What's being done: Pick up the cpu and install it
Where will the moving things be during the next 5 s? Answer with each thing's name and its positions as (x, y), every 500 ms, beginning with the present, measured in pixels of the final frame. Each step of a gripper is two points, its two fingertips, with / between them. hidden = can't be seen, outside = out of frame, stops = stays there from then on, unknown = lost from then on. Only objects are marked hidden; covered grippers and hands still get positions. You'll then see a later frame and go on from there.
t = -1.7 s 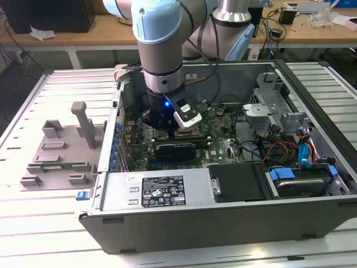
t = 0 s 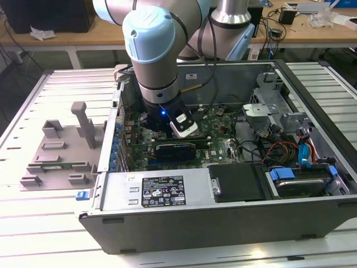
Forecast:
gripper: (170, 135)/(169, 135) (170, 134)/(169, 134) (169, 134)/(169, 134) (169, 131)/(169, 131) (169, 127)/(168, 127) (168, 131)/(168, 131) (171, 133)/(170, 133) (180, 133)/(180, 133) (187, 131)/(186, 131) (187, 127)/(187, 127) (187, 124)/(187, 124)

